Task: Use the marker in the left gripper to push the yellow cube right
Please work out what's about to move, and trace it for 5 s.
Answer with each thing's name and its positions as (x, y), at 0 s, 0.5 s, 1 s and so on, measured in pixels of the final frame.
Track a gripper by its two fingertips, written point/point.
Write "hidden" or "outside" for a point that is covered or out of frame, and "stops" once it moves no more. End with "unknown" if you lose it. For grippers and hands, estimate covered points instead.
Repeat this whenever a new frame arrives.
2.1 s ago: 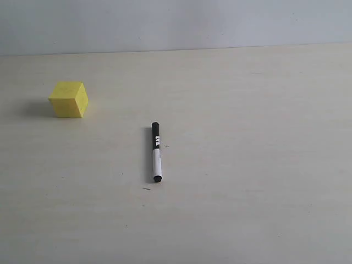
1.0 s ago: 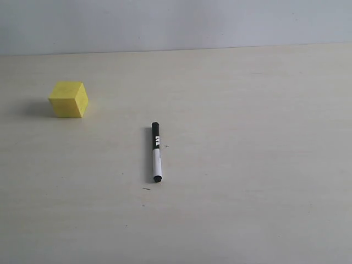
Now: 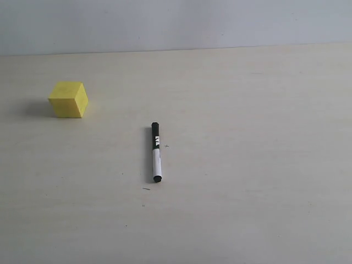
robot's left gripper: outside outside (107, 121)/(108, 121) (132, 147)/(152, 148) (139, 154)/(158, 155) (150, 154)/(168, 155) (149, 163)/(167, 164) (148, 164)/(167, 165) (152, 165)/(162, 165) (18, 71)/(30, 74) outside

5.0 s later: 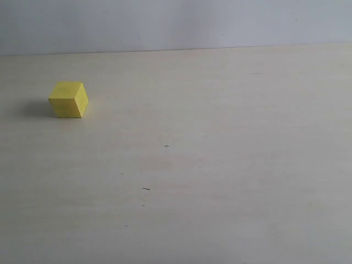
black and white marker: hidden (0, 83) (3, 104) (7, 94) (8, 95) (42, 103) (55, 104) (77, 102) (99, 96) (103, 102) (123, 104)
yellow cube: (69, 100) (69, 100) (69, 100) (69, 100) (69, 100) (108, 100) (120, 99) (140, 98) (156, 97) (159, 97) (174, 97)
robot's left gripper: outside outside outside outside outside (33, 100)/(31, 108) (74, 102)/(71, 109) (74, 95)/(72, 102) (87, 91)/(85, 99) (83, 100)/(82, 108) (114, 102)/(113, 110)

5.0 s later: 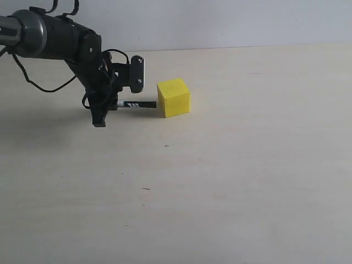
black and white marker: (123, 104) (119, 99) (144, 98) (155, 97) (157, 100) (179, 103) (178, 106) (150, 117) (122, 125) (128, 108) (144, 126)
yellow cube: (174, 97) (181, 97) (199, 96) (210, 97) (219, 97) (230, 96) stops
robot's left gripper: (114, 102)/(113, 110) (126, 98)/(125, 106) (121, 92)/(121, 100) (139, 97)/(139, 105) (162, 98)/(162, 106) (161, 102)/(161, 110) (169, 104)/(169, 112) (138, 112)/(142, 120) (110, 129)/(116, 136) (119, 129)/(130, 128) (133, 150)/(144, 149)

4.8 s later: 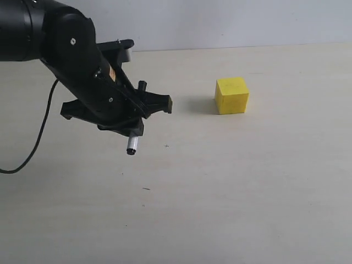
black and white marker: (137, 118) (153, 137) (162, 139) (161, 138) (160, 146) stops
robot's left gripper: (130, 132)/(141, 132) (147, 154)/(158, 152) (160, 154)/(170, 152) (158, 152)/(168, 151) (157, 159)/(167, 158) (149, 160)/(176, 156) (175, 106)/(177, 106) (104, 108)/(105, 108) (76, 104)/(76, 104) (20, 83)/(20, 83) outside

